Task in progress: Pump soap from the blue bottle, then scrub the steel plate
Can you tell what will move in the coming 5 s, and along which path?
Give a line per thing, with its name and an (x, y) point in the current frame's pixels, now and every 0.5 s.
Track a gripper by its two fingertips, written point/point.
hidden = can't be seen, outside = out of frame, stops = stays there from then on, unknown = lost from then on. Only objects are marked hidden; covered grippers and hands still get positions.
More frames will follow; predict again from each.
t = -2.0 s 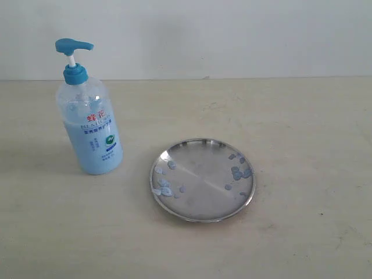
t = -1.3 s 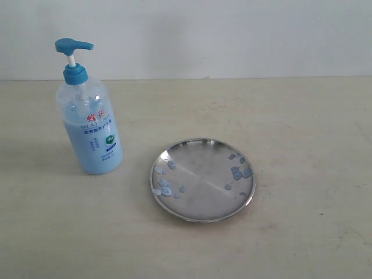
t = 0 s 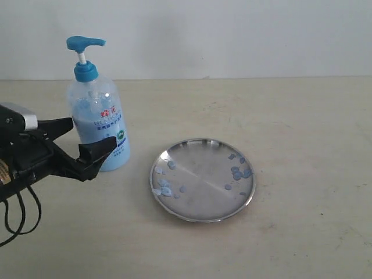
blue soap pump bottle: (98, 113) (98, 113) (98, 108) (111, 113) (118, 116) (121, 117) (123, 118) (123, 118) (122, 119) (121, 118) (116, 116)
robot's left gripper: (76, 122)/(116, 141) (88, 111)/(126, 126) (99, 103)/(128, 116) (106, 104)/(134, 122) (122, 109)/(144, 134) (125, 111)/(146, 139) (126, 111)/(146, 140) (126, 112)/(146, 141) (125, 112)/(146, 140) (125, 112)/(145, 140) (112, 108)/(138, 123)
robot's right gripper: outside outside outside outside outside outside (177, 39)/(177, 39) (126, 41)/(126, 41) (130, 52)/(130, 52) (126, 56)/(126, 56) outside

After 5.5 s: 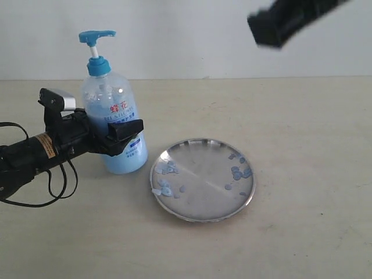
robot's left gripper: (119, 112)/(143, 123) (120, 113)/(144, 129) (117, 120)/(145, 141) (115, 122)/(145, 145) (114, 117)/(145, 139) (71, 78)/(105, 101) outside/(56, 47) outside outside outside outside
robot's right gripper: outside (351, 113)/(351, 113) (323, 239)/(323, 239) (323, 239)/(323, 239) (323, 239)/(323, 239) (323, 239)/(323, 239) (318, 233)/(318, 233) (319, 159)/(319, 159) (198, 110)/(198, 110) (188, 161)/(188, 161) (200, 136)/(200, 136)

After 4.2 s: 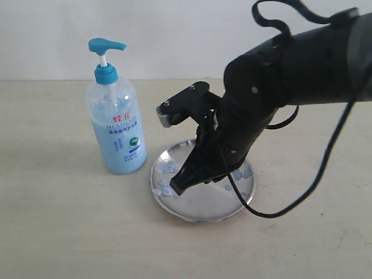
robot's right gripper: (204, 172)/(204, 172) (204, 181)/(204, 181) (236, 162)/(236, 162) (239, 153)/(239, 153) (227, 169)/(227, 169) (237, 185)/(237, 185) (223, 175)/(223, 175) (217, 151)/(217, 151) (228, 30)/(228, 30) (348, 76)/(348, 76) (330, 112)/(330, 112)

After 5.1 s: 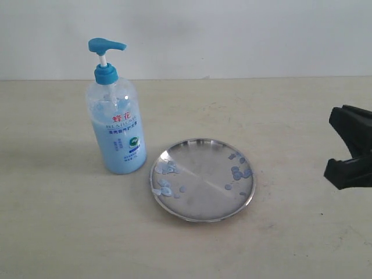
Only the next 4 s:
robot's right gripper: (337, 112)/(337, 112) outside outside outside outside stops

